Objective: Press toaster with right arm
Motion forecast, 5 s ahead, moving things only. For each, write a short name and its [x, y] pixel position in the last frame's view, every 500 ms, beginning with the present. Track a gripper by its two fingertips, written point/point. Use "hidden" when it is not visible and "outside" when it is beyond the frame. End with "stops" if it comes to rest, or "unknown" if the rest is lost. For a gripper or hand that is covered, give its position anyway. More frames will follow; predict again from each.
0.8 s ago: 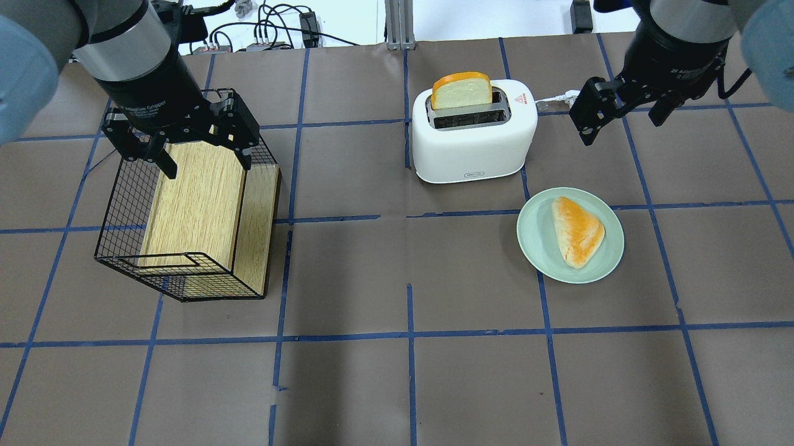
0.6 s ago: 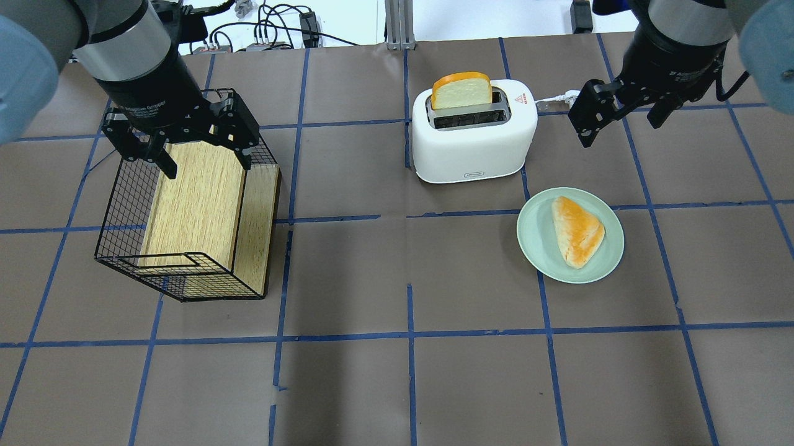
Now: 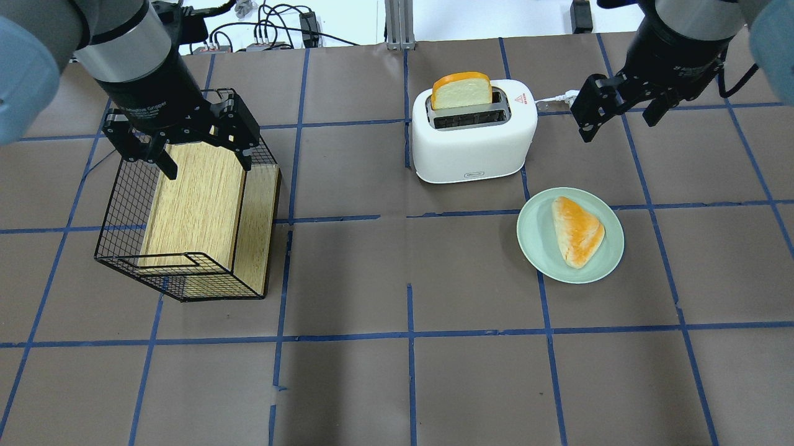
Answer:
right gripper: [587, 140]/[649, 124] [597, 108]/[625, 102] [592, 85]/[596, 86] [563, 94]/[567, 96] [550, 106]/[554, 108] [546, 110]/[549, 113] [543, 116]/[547, 118] [541, 121]/[545, 124] [541, 125]/[544, 128] [540, 126]/[543, 128] [557, 101]/[577, 102]

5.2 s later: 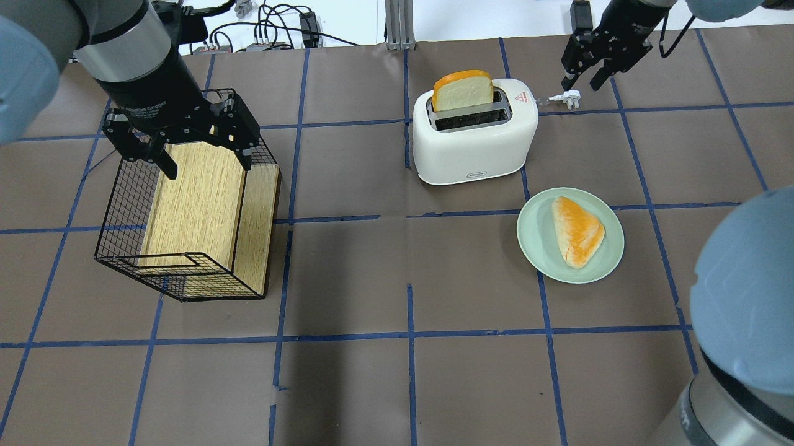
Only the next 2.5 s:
right gripper: [566, 88]/[594, 88] [582, 62]/[641, 48] [593, 90]/[661, 75] [595, 124]/[664, 111] [593, 133]/[663, 120] [592, 140]/[661, 126]

